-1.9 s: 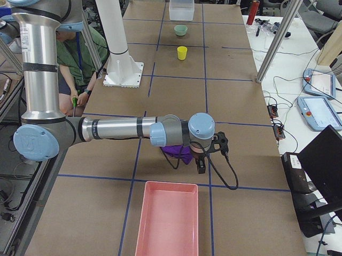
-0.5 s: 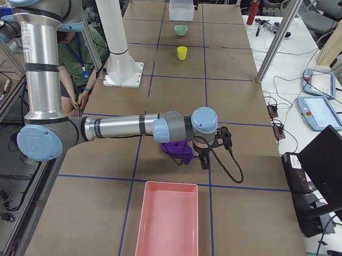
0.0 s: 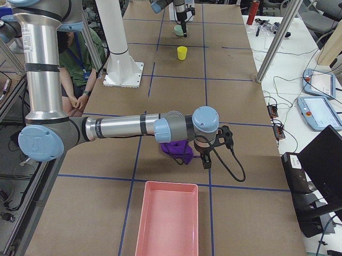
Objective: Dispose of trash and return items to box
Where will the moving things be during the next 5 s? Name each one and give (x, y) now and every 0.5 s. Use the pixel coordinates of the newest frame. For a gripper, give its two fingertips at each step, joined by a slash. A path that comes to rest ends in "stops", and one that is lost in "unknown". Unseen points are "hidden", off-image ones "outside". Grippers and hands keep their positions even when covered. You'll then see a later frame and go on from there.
purple cloth: (178, 150) (178, 150) (178, 150) (178, 150) (178, 150) (178, 150) (178, 150) (178, 150) (178, 150) (179, 141) (181, 130)
yellow cup: (182, 53) (182, 53) (182, 53) (184, 50) (190, 38) (196, 26) (202, 15) (208, 3) hidden hidden hidden
robot's left gripper: (185, 36)/(186, 40) (183, 44)/(183, 49) (182, 49)/(182, 53) (182, 51)/(182, 53) (188, 40)/(188, 40) (196, 25)/(196, 25) (204, 11)/(204, 12) (208, 0)/(208, 0) outside outside outside
robot's right gripper: (201, 147)/(206, 165) (201, 148)/(206, 167) (201, 148)/(206, 167) (201, 148)/(205, 166) (203, 144)/(206, 161) (197, 140)/(197, 156) (186, 140)/(186, 155) (180, 142)/(181, 156) (179, 147)/(180, 155) (179, 143)/(179, 144) (181, 124)/(181, 125)

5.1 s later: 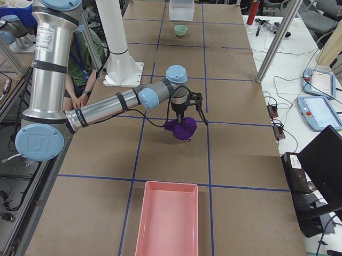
purple cloth: (182, 129) (190, 118) (195, 112) (197, 110) (197, 112) (198, 113) (197, 141) (195, 175) (185, 195) (174, 213) (168, 223)
yellow cup: hidden (186, 4) (185, 7) (184, 10) (183, 10) (183, 11) (183, 11) (183, 11) hidden hidden hidden
robot's left gripper: outside (188, 1)/(188, 1) (184, 8)/(184, 9) (184, 10)/(184, 11) (187, 6)/(185, 10) outside outside (194, 4)/(192, 8) (190, 16)/(189, 19) (187, 22)/(185, 26) (183, 27)/(181, 31)
robot's right gripper: (182, 122)/(182, 123) (190, 110)/(190, 112) (193, 104)/(193, 105) (195, 102)/(194, 103) (196, 102)/(195, 104) (195, 105)/(195, 106) (196, 130)/(196, 131) (188, 184)/(188, 186) (172, 206)/(172, 208) (164, 209)/(164, 220) (166, 197)/(166, 220)

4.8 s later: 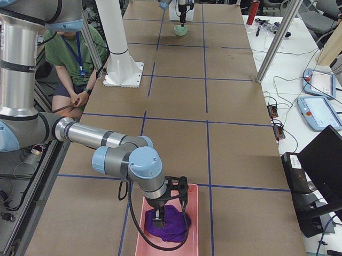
light green bowl: (181, 30) (181, 30) (181, 30) (183, 20) (185, 11) (187, 2) (184, 3) (181, 5) (178, 6) stops
robot's left gripper: (184, 26)/(182, 29) (182, 29)/(181, 32) (181, 31)/(181, 31) (178, 26)/(178, 26) (180, 18)/(180, 18) (189, 1)/(189, 1) outside outside outside outside outside
robot's right gripper: (165, 203)/(164, 223) (172, 186)/(171, 209) (178, 169)/(177, 190) (178, 158)/(178, 178) (179, 158)/(179, 176) (184, 152)/(184, 170) (189, 148)/(189, 166) (189, 146)/(189, 164) stops

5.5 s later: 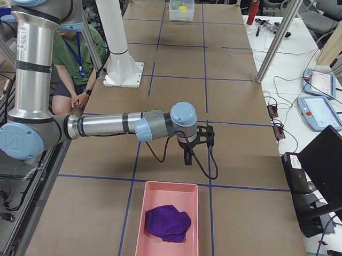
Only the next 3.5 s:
robot's right gripper: (190, 144)/(190, 162) (189, 144)/(189, 162) (189, 145)/(189, 163) (187, 148)/(186, 166) (185, 153)/(184, 171) stops

